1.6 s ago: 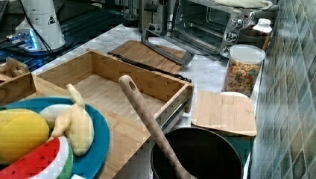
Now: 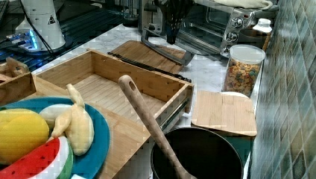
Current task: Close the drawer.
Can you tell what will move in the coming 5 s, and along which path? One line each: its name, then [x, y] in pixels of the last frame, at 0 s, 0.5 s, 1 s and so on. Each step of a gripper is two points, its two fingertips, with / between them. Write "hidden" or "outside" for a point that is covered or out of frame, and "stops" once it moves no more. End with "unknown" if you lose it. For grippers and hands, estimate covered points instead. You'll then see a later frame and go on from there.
wooden drawer with black handle: [118, 92] [118, 92] [118, 92] [110, 97] [103, 101] [83, 113] [55, 131] stops
black robot gripper: [169, 43]/[172, 44] [159, 57]/[162, 57] [150, 70]/[153, 71] [144, 75]/[147, 76] [139, 80]/[142, 81] [123, 90]/[126, 91] [99, 104]/[102, 105] [96, 103]/[100, 104] [93, 102]/[97, 103] stops

